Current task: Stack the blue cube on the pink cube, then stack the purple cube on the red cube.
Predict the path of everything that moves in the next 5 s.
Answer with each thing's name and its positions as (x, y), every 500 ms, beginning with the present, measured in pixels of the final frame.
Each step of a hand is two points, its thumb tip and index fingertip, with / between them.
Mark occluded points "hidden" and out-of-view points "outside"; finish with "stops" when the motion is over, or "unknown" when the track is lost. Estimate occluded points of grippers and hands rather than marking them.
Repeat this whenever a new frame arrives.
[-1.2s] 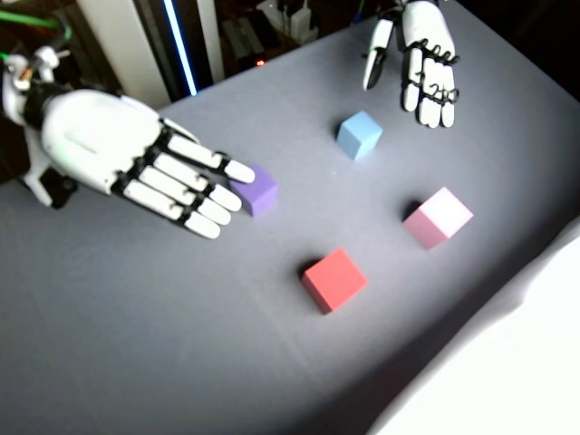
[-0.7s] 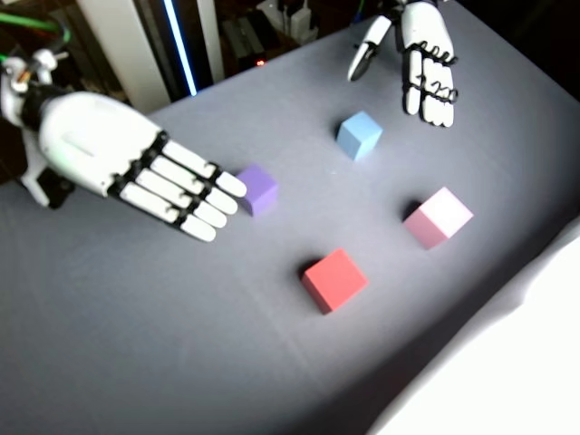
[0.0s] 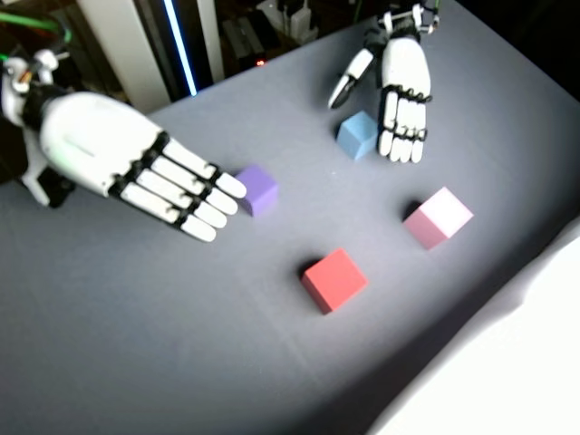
light blue cube: (359, 135) (358, 130) (396, 140) (436, 154) (451, 178) (454, 186) (454, 193) (454, 199) stops
left robot hand: (187, 164)/(243, 192) (185, 166)/(241, 194) (185, 166)/(242, 196) (186, 167)/(242, 197) (187, 167)/(243, 198) (188, 165)/(243, 196) (193, 156)/(246, 188) (197, 148)/(249, 179) (224, 163)/(278, 188) (241, 178)/(287, 195) (260, 195)/(300, 212)
right robot hand: (332, 106)/(384, 153) (340, 121)/(357, 154) (373, 132)/(401, 165) (408, 148)/(446, 181) (421, 174)/(461, 209) (421, 174)/(465, 207) (408, 145)/(474, 175) (395, 115)/(484, 143) (405, 91)/(467, 102) (404, 85)/(457, 94) (404, 84)/(456, 95)

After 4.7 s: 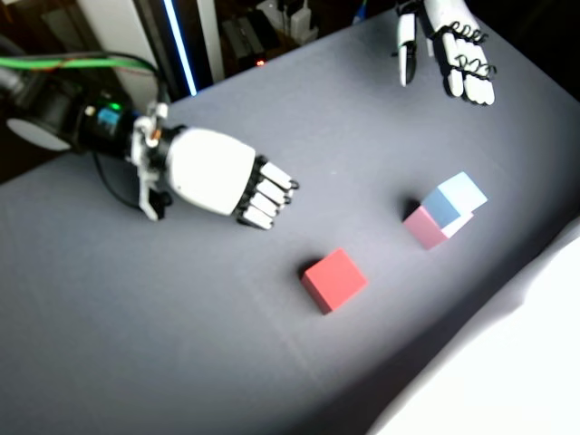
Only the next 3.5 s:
left robot hand: (244, 179)/(282, 195) (270, 206)/(312, 223) (296, 232)/(341, 252) (317, 252)/(369, 274) (316, 248)/(389, 269) (315, 244)/(409, 265) (297, 219)/(393, 241) (242, 167)/(321, 177)
right robot hand: (404, 84)/(457, 94) (404, 84)/(455, 96) (404, 84)/(453, 97) (403, 85)/(452, 98) (404, 86)/(453, 97) (404, 87)/(454, 96) (402, 85)/(454, 94) (397, 70)/(461, 77)

